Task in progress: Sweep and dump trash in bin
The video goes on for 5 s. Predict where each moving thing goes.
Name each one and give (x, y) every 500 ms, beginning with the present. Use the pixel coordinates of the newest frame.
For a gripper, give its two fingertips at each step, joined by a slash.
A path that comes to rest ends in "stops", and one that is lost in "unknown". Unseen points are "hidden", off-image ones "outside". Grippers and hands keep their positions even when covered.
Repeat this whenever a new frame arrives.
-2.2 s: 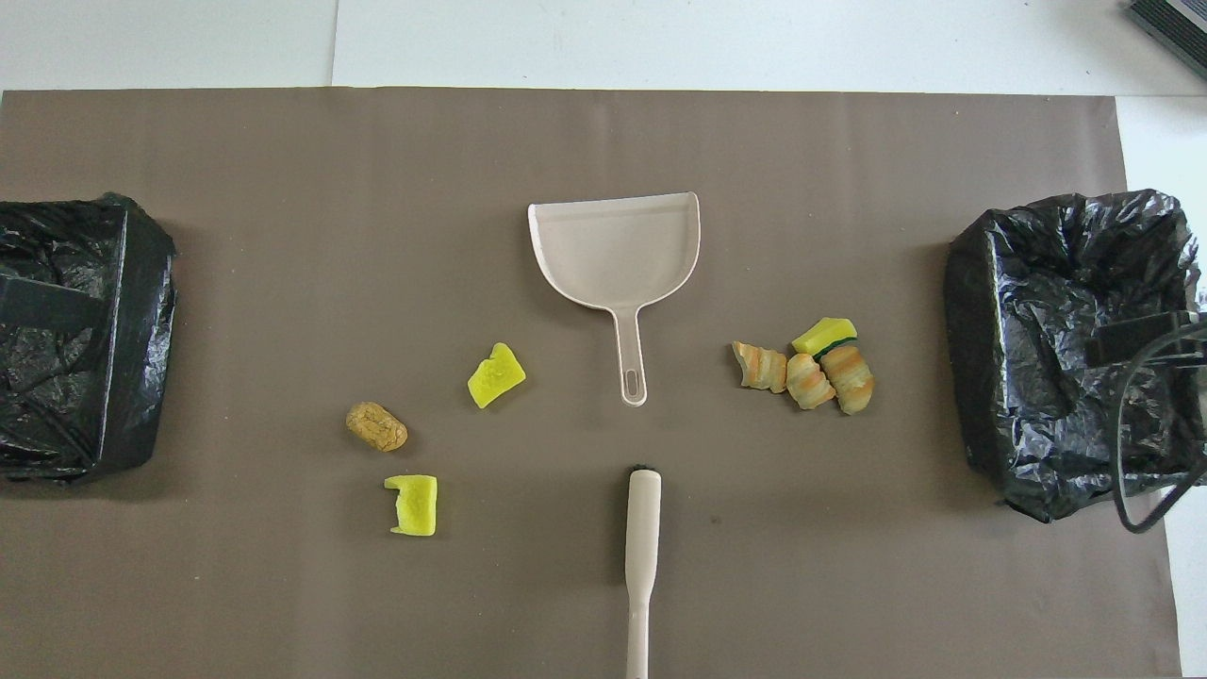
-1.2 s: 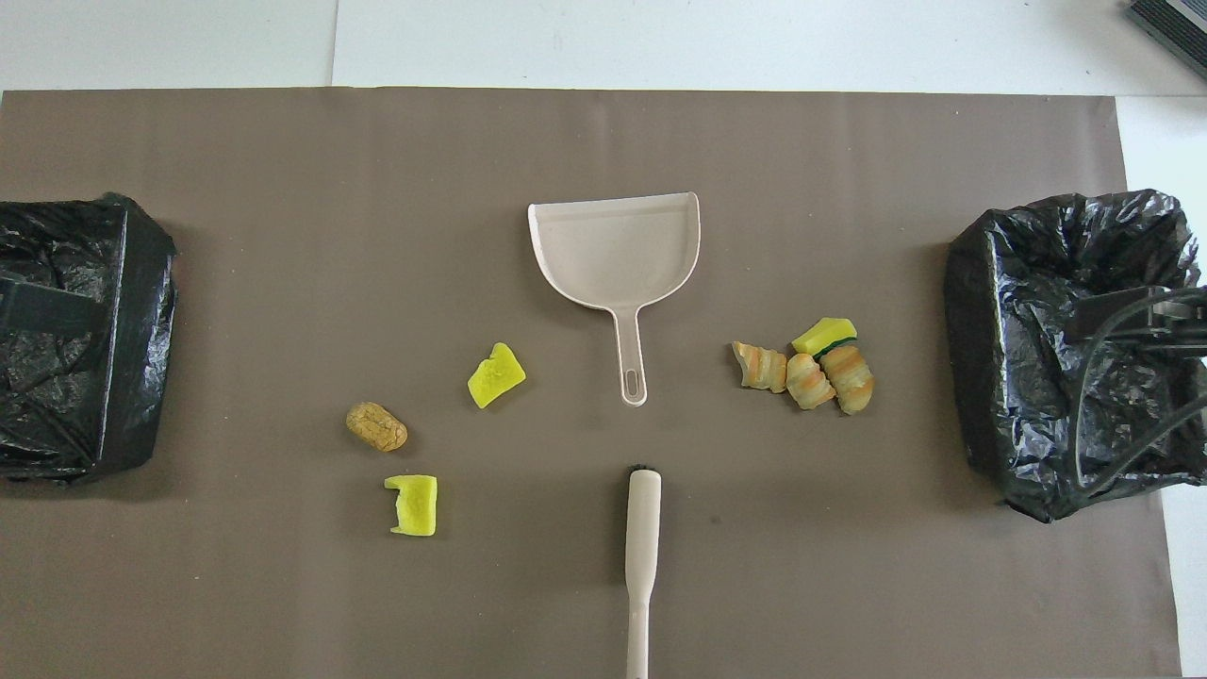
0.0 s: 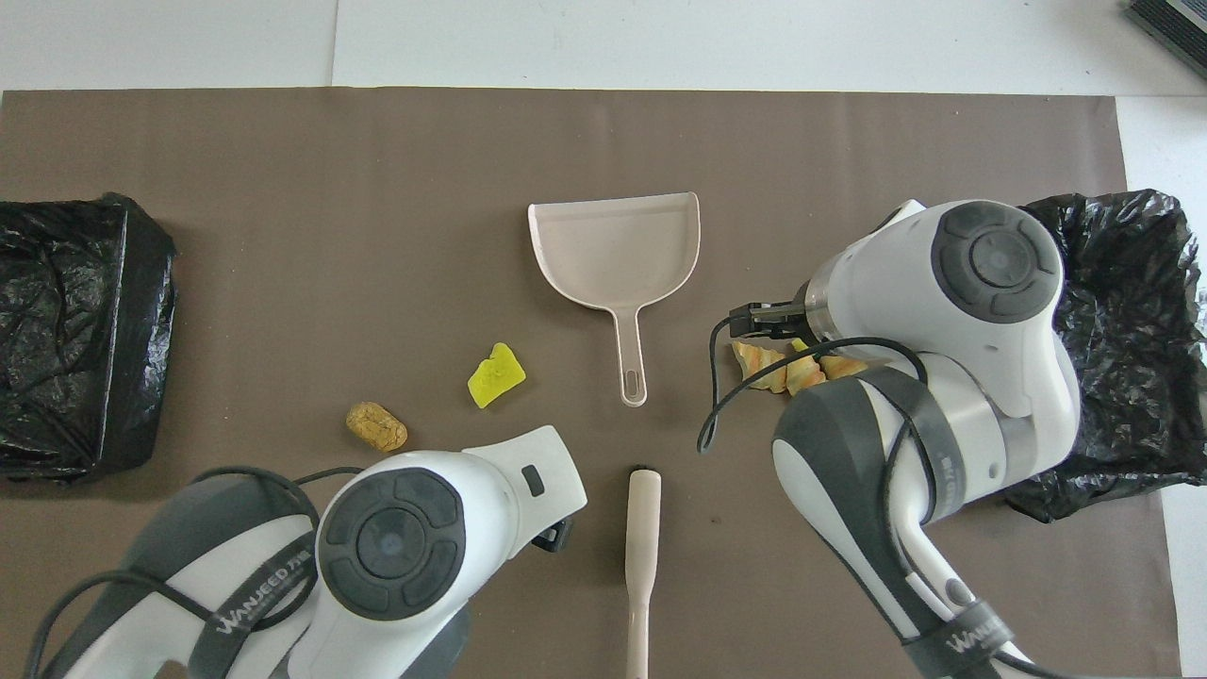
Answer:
beige dustpan: (617, 260) (617, 260) (617, 260) (617, 260) (617, 260) (618, 262) (610, 275) (597, 325) (585, 374) stops
beige hand brush: (641, 568) (641, 568) (641, 568) (641, 568) (587, 569) (465, 493) (326, 432) (342, 432) (368, 434) (458, 439) (494, 457)
yellow sponge wedge: (496, 377) (496, 377) (496, 377) (496, 377) (496, 377) (496, 377) (496, 377) (493, 383) (491, 389) (511, 387) (565, 373)
brown nugget: (377, 426) (377, 426) (377, 426) (377, 426) (377, 426) (377, 426) (377, 426) (389, 425) (407, 425) (520, 432) (547, 431)
robot's left gripper: (542, 515)/(462, 486) (627, 614)/(553, 589) (681, 657)/(610, 639) (642, 648)/(622, 644) (590, 650)/(569, 647) (477, 560)/(454, 560) (347, 486)/(324, 490) (311, 493)/(289, 499) (390, 482)/(370, 486) (489, 494)/(469, 496) (570, 499)/(550, 500)
robot's right gripper: (827, 324)/(748, 326) (752, 310)/(676, 312) (679, 311)/(608, 319) (662, 336)/(593, 349) (657, 343)/(608, 351) (653, 348)/(630, 354) (696, 348)/(676, 364) (704, 348)/(698, 371) (693, 368)/(691, 392) (684, 375)/(682, 399) (684, 375)/(682, 399)

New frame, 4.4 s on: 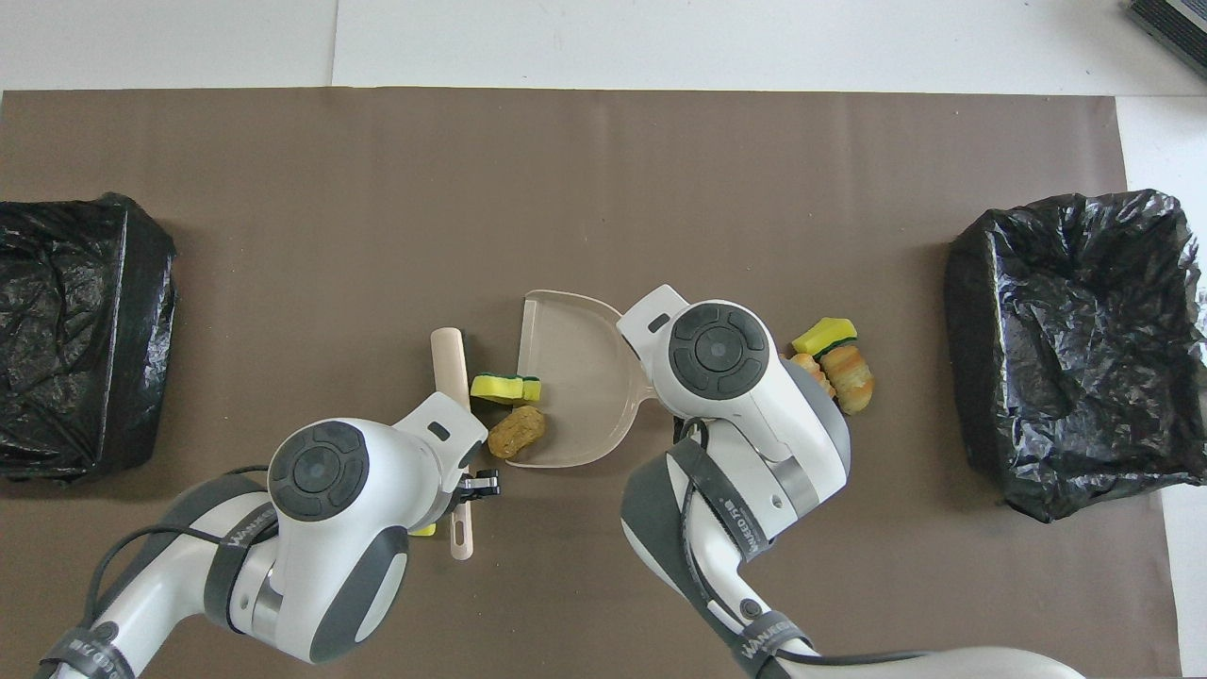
beige dustpan: (585, 379) (584, 378) (583, 377) (583, 377) (583, 377) (583, 377) (583, 377) (583, 377) (584, 376) (610, 356) (706, 302)
beige hand brush: (455, 438) (490, 455) (513, 477) (421, 536) (396, 591) (435, 539) (477, 496) (543, 479) (542, 478) (495, 527) (557, 573)
yellow sponge wedge: (505, 389) (560, 375) (609, 362) (609, 362) (609, 362) (609, 362) (609, 362) (609, 361) (612, 354) (638, 336) (738, 287)
notched yellow sponge piece: (413, 504) hidden hidden hidden (413, 504) (437, 466) (495, 419) (556, 388) (568, 383) (581, 372) (670, 317)
brown nugget: (517, 432) (544, 431) (570, 430) (570, 426) (570, 426) (570, 426) (570, 426) (595, 411) (602, 407) (626, 390) (718, 345)
robot's left gripper: (478, 490)/(458, 492) (566, 500)/(546, 501) (536, 529)/(515, 534) (450, 593)/(428, 603) (437, 645)/(418, 661) (490, 572)/(475, 588) (513, 530)/(495, 540) (581, 522)/(562, 528) (568, 528)/(547, 534) (515, 582)/(491, 587) (578, 648)/(556, 652)
robot's right gripper: (684, 376)/(682, 399) (684, 375)/(682, 399) (686, 370)/(685, 394) (687, 370)/(685, 394) (685, 369)/(684, 393) (685, 369)/(684, 392) (684, 369)/(683, 393) (683, 369)/(683, 393) (684, 368)/(683, 392) (710, 357)/(708, 381) (812, 323)/(805, 348)

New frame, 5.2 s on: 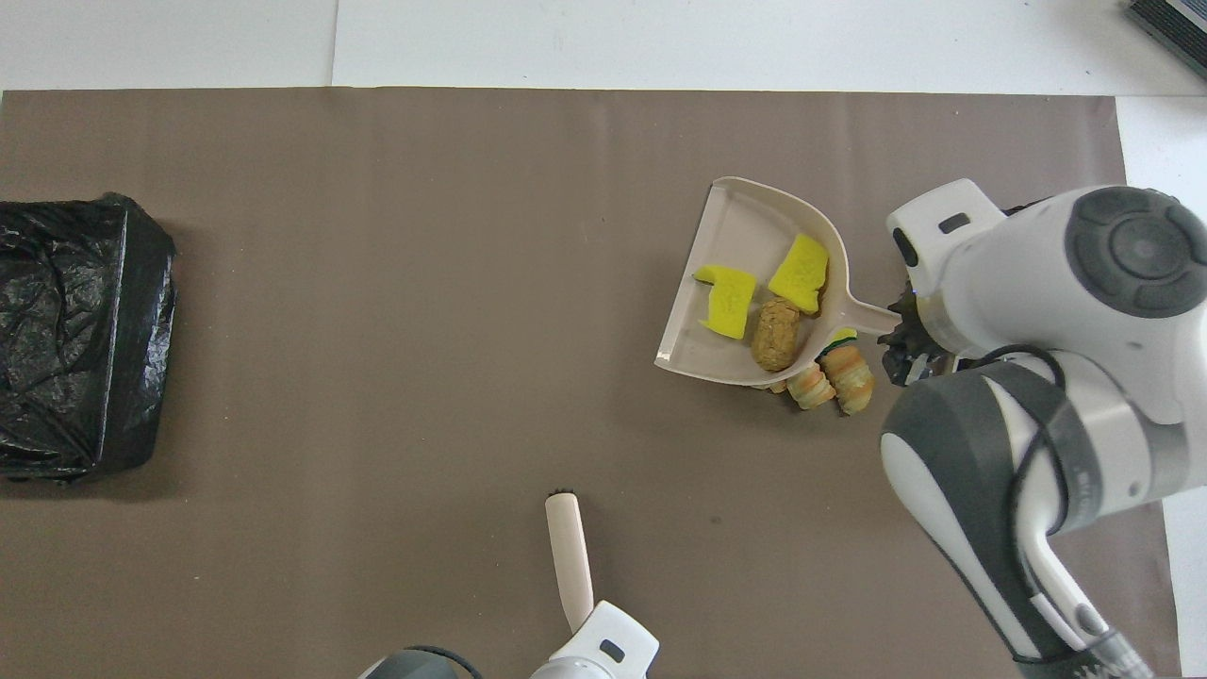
beige dustpan: (766, 287) (1000, 300) (1163, 351) (1170, 355) (1179, 338) (1154, 332) (1062, 311) (867, 264) (713, 216) (624, 204) (587, 239)
yellow sponge wedge: (800, 274) (1032, 287) (1184, 329) (1146, 330) (1096, 324) hidden hidden hidden (1077, 321) stops
notched yellow sponge piece: (728, 302) (952, 315) (1102, 361) (1073, 370) (1061, 368) (1060, 368) hidden hidden (1060, 368) stops
brown nugget: (777, 334) (1003, 352) (1147, 395) (1055, 404) (1034, 407) (1033, 407) hidden hidden (1033, 407) stops
robot's left gripper: (603, 672)/(582, 676) (611, 677)/outside (618, 650)/(570, 653) (604, 556)/(528, 550) (502, 419)/(415, 402) (388, 310)/(286, 294) (194, 259)/(77, 248) (132, 253)/(15, 240) (66, 254)/outside (87, 293)/outside (74, 308)/outside
robot's right gripper: (901, 311)/(892, 338) (1168, 330)/(1159, 359) outside outside outside outside outside (978, 322)/(954, 347) (762, 308)/(735, 318) (639, 302)/(614, 304) (605, 335)/(581, 337)

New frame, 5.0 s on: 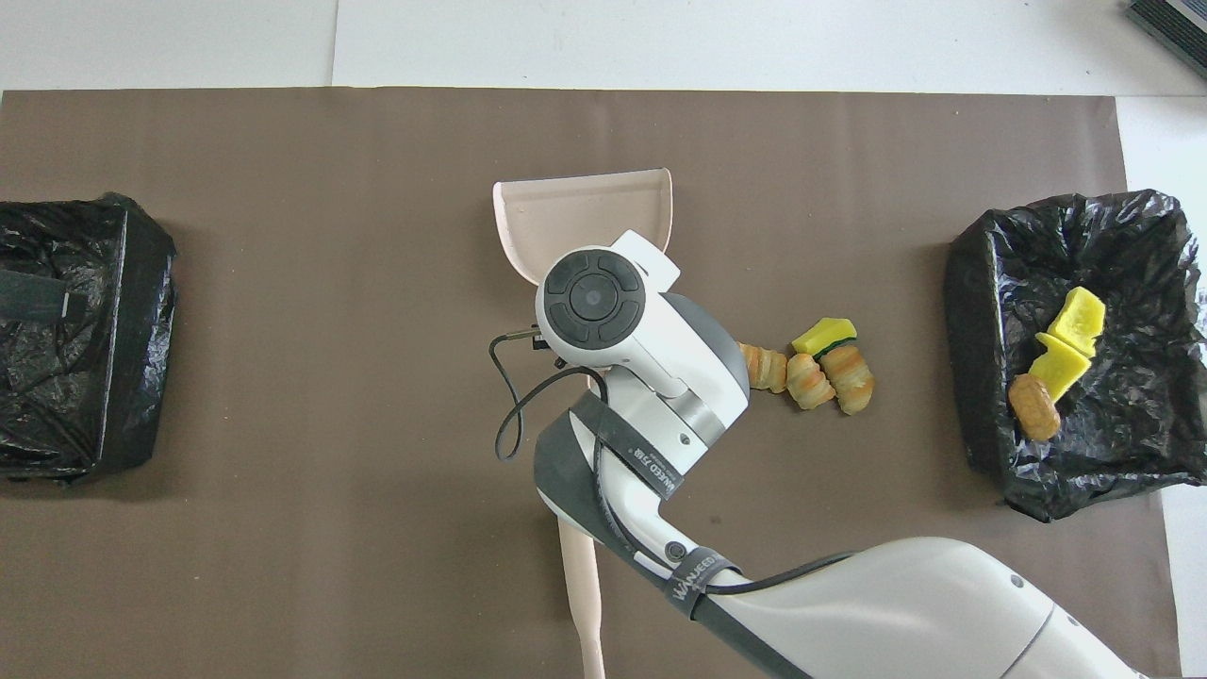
beige dustpan: (586, 240) (588, 252) (588, 257) (588, 257) (588, 257) (588, 257) (590, 257) (585, 250) (564, 262) (561, 305) (573, 350)
beige hand brush: (583, 590) (583, 590) (583, 590) (583, 590) (583, 590) (583, 590) (585, 587) (603, 567) (668, 546) (724, 537) (808, 504)
robot's left gripper: (74, 308)/outside (102, 300)/outside (168, 286)/(55, 265) (395, 254)/(306, 228) (574, 315)/(497, 300) (634, 348)/(565, 348) (618, 338)/(583, 340) (602, 338)/(578, 339) (521, 340)/(499, 328) (481, 355)/(470, 332) (480, 377)/(476, 353)
robot's right gripper: (605, 335)/(581, 338) (621, 340)/(568, 346) (627, 392)/(550, 401) (605, 582)/(527, 598) (637, 658)/(564, 675) (631, 667)/outside (619, 674)/outside (619, 635)/(599, 638) (705, 614)/(684, 616) (729, 605)/(708, 608) (835, 571)/(813, 576)

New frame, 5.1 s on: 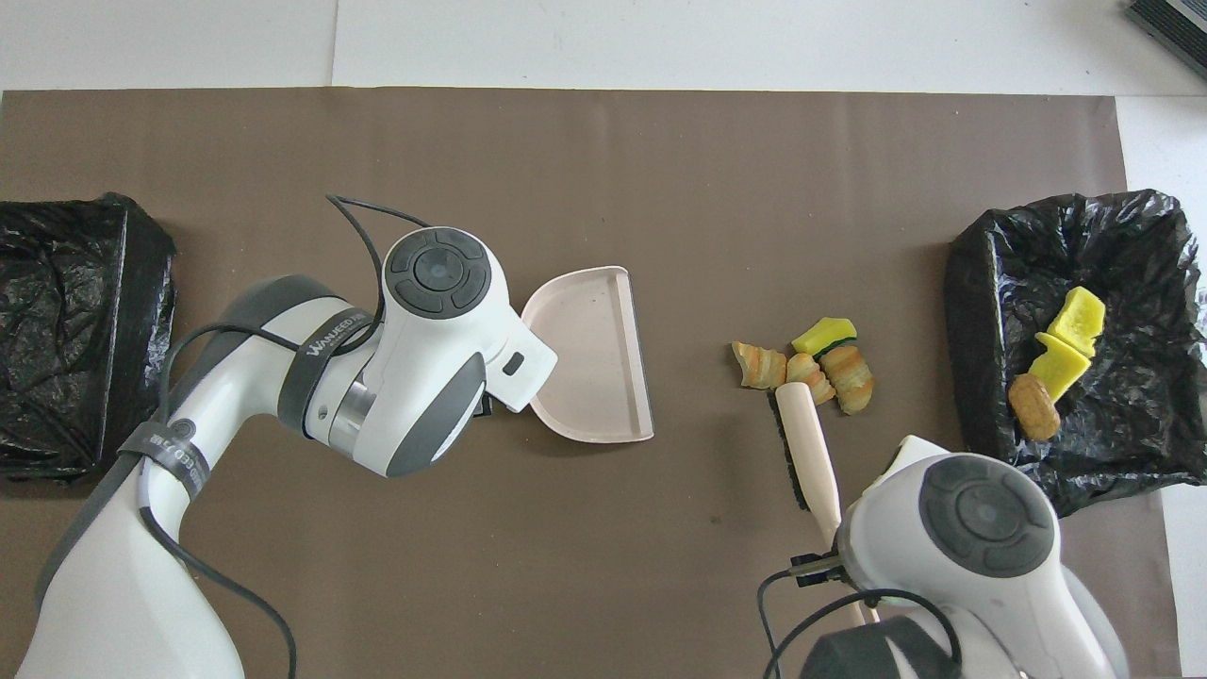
beige dustpan: (575, 356) (584, 387) (588, 401) (585, 405) (581, 407) (575, 407) (574, 405) (567, 386) (502, 332) (416, 304) (274, 291)
beige hand brush: (826, 496) (887, 406) (917, 371) (831, 386) (739, 404) (664, 416) (690, 411) (701, 423) (618, 436) (650, 476) (674, 551)
yellow and green sponge piece: (824, 338) (824, 338) (824, 338) (762, 348) (695, 359) (614, 374) (622, 375) (614, 360) (559, 313) (474, 284) (339, 271)
small striped croissant: (760, 366) (760, 366) (760, 366) (707, 367) (650, 368) (569, 381) (565, 379) (558, 360) (495, 306) (407, 274) (273, 259)
small striped croissant: (807, 381) (807, 381) (807, 381) (741, 399) (669, 418) (590, 445) (584, 445) (576, 428) (516, 378) (428, 351) (294, 345)
small striped croissant: (849, 377) (849, 377) (849, 377) (779, 389) (705, 402) (616, 419) (608, 415) (601, 396) (542, 347) (456, 321) (321, 312)
robot's left gripper: (481, 382)/(478, 357) (486, 408)/(484, 384) (490, 423)/(488, 398) (488, 431)/(485, 406) (482, 437)/(478, 413) (479, 440)/(475, 416) (478, 439)/(474, 414) (469, 419)/(465, 395) (398, 366)/(393, 340) (304, 341)/(300, 315) (139, 327)/(135, 299)
robot's right gripper: (854, 562)/(832, 566) (916, 463)/(894, 469) (953, 415)/(932, 422) (886, 432)/(867, 437) (762, 451)/(743, 455) (676, 472)/(658, 474) (719, 470)/(698, 472) (717, 473)/(698, 476) (629, 489)/(610, 491) (662, 525)/(640, 525) (695, 622)/(674, 622)

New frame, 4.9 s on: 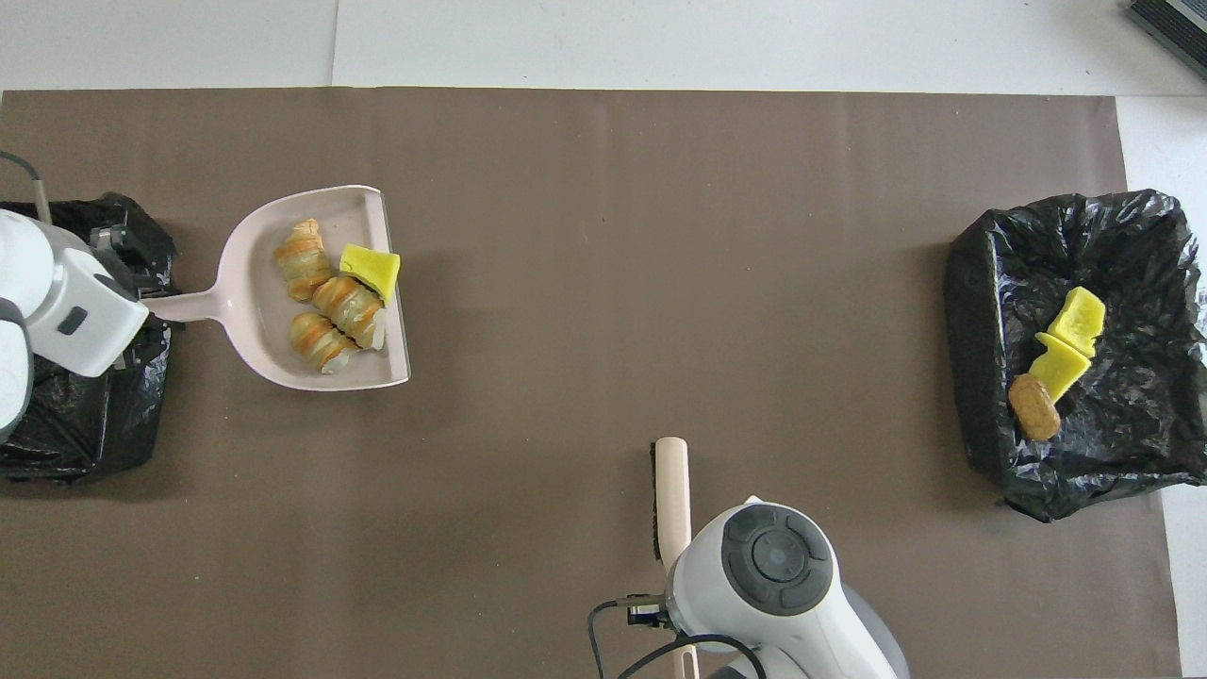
beige dustpan: (304, 290) (107, 297) (20, 333) hidden hidden hidden (53, 302) (189, 245) (419, 186) (554, 215) (607, 243)
beige hand brush: (677, 549) (655, 562) stops
yellow and green sponge piece: (370, 270) (166, 276) (35, 309) (47, 330) (43, 324) (42, 324) hidden (40, 324) hidden (40, 324) (40, 324)
small striped croissant: (304, 258) (97, 265) hidden hidden (2, 323) (5, 323) hidden (6, 323) hidden (6, 323) (6, 323)
small striped croissant: (323, 343) (129, 357) (11, 395) hidden (0, 432) hidden hidden hidden hidden hidden hidden
small striped croissant: (351, 311) (154, 320) (28, 356) (27, 368) (30, 373) (30, 373) hidden (30, 373) hidden (30, 373) (30, 373)
robot's left gripper: (169, 326)/(165, 297) outside outside outside outside outside outside (76, 313)/(58, 288) (377, 287)/(350, 276) (569, 310)/(543, 309) (637, 328)/(613, 331)
robot's right gripper: (690, 618)/(669, 618) (667, 631)/(646, 631) (662, 641)/(642, 642) (662, 635)/(635, 637) (657, 599)/(581, 606) (706, 508)/(622, 508) (859, 404)/(768, 399) (1045, 363)/(942, 358) outside/(1098, 354) outside/(1126, 362) outside/(1116, 365)

